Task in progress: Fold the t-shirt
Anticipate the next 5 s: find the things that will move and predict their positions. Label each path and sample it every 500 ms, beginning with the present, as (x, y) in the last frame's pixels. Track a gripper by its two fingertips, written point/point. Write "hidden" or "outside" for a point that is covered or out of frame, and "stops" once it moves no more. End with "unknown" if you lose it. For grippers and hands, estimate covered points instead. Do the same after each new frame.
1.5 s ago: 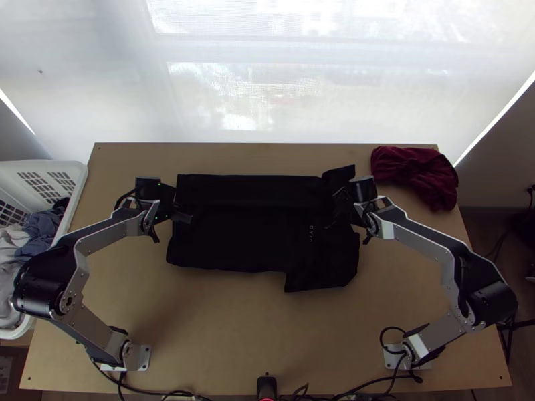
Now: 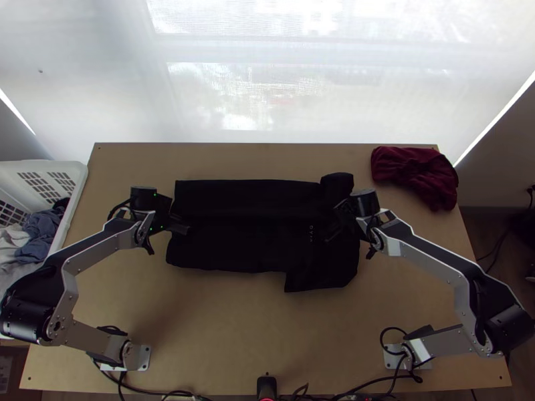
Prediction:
black t-shirt: (267, 229) (267, 229) (267, 229) (267, 229) (268, 229) (268, 229) (268, 228) (268, 228) (265, 225) (264, 218) (265, 211)
robot's left gripper: (168, 215)/(180, 219) (148, 228)/(173, 236) (149, 252)/(172, 261) (168, 260)/(178, 263) (176, 257)/(176, 257) (172, 246)/(172, 246) (171, 246)/(171, 246) (170, 246)/(170, 246) (163, 244)/(163, 244) (160, 230)/(160, 230) (160, 207)/(160, 207)
robot's right gripper: (329, 225)/(341, 214) (328, 223)/(352, 206) (337, 235)/(363, 219) (342, 250)/(368, 233) (339, 279)/(360, 256) (331, 297)/(344, 270) (325, 291)/(331, 276) (329, 268)/(329, 268) (336, 241)/(336, 241) (347, 219)/(347, 219) (348, 197)/(349, 197)

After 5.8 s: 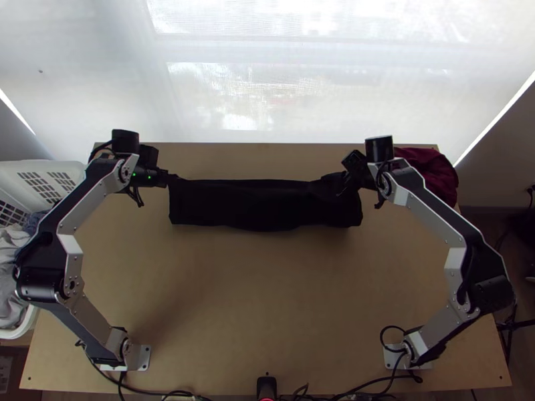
black t-shirt: (267, 202) (268, 200) (269, 199) (269, 199) (269, 200) (269, 200) (269, 200) (269, 200) (269, 199) (269, 196) (274, 192)
robot's left gripper: (169, 179)/(169, 179) (172, 176)/(172, 176) (173, 178)/(173, 178) (172, 178)/(172, 178) (155, 182)/(176, 183) (154, 197)/(179, 197) (167, 197)/(190, 196) (171, 199)/(194, 198) (192, 200)/(197, 199) (193, 185)/(195, 185) (211, 164)/(212, 164)
robot's right gripper: (347, 172)/(347, 172) (345, 170)/(345, 170) (348, 179)/(348, 179) (349, 175)/(349, 175) (342, 173)/(364, 158) (332, 170)/(356, 153) (318, 202)/(338, 183) (318, 209)/(336, 191) stops

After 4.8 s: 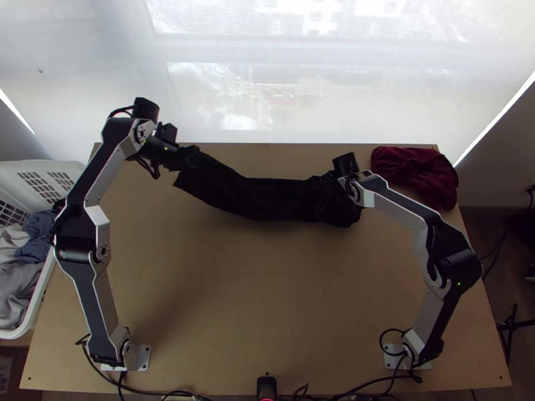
black t-shirt: (268, 193) (283, 191) (297, 189) (306, 191) (313, 193) (318, 198) stops
robot's left gripper: (199, 171)/(200, 170) (232, 162)/(233, 161) (271, 152)/(272, 152) (287, 160)/(288, 160) (314, 162)/(315, 162) (331, 183)/(332, 184) (330, 184)/(332, 184) (329, 183)/(331, 183) (310, 168)/(328, 168) (275, 187)/(293, 187) (277, 203)/(295, 205)
robot's right gripper: (319, 211)/(337, 193) (318, 210)/(336, 193) (320, 209)/(339, 192) (330, 192)/(353, 175) (350, 185)/(378, 170) (361, 188)/(390, 175) (363, 194)/(392, 181) (361, 200)/(390, 188) (358, 200)/(386, 187) (315, 178)/(339, 162) (330, 202)/(352, 188)

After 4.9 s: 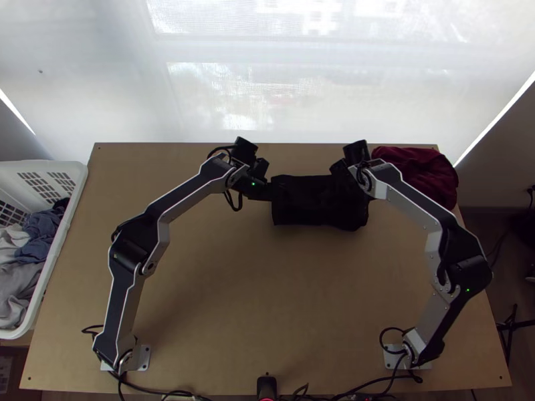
black t-shirt: (319, 200) (319, 200) (319, 200) (321, 200) (324, 202) (327, 203) (327, 203) (327, 203) (327, 202) (327, 202) (336, 198)
robot's left gripper: (276, 201)/(295, 203) (274, 206)/(293, 209) (279, 185)/(299, 190) (291, 188)/(311, 194) (282, 200)/(301, 206) (281, 193)/(300, 200) (285, 193)/(304, 200) (285, 196)/(305, 204) (286, 197)/(305, 205) (286, 198)/(306, 206) (278, 189)/(298, 199)
robot's right gripper: (321, 198)/(343, 183) (354, 217)/(378, 205) (350, 190)/(377, 176) (331, 199)/(354, 188) (345, 211)/(368, 201) (347, 202)/(371, 189) (332, 217)/(351, 195) (317, 233)/(331, 207) (317, 225)/(330, 201) (321, 212)/(323, 209) (330, 192)/(333, 190)

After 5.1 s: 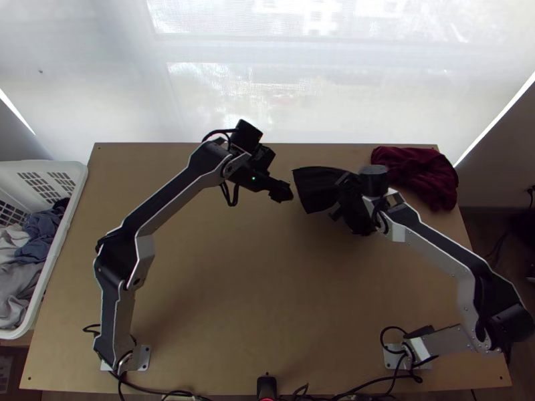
black t-shirt: (339, 197) (400, 168) (434, 160) (437, 158) (419, 164) (416, 170) stops
robot's left gripper: (274, 189)/(294, 199) (234, 193)/(256, 206) (185, 211)/(209, 220) (164, 216)/(189, 222) (156, 216)/(182, 221) (154, 216)/(180, 221) (154, 218)/(180, 222) (153, 218)/(179, 222) (134, 207)/(164, 212) (104, 219)/(139, 224) (99, 253)/(130, 249)
robot's right gripper: (336, 186)/(339, 183) (407, 155)/(411, 154) (483, 140)/(488, 140) (443, 141)/(447, 140) (413, 151)/(416, 150) (395, 179)/(419, 174) (412, 151)/(443, 147) (395, 167)/(422, 164) (407, 145)/(438, 140) (392, 190)/(429, 183) (414, 237)/(451, 243)

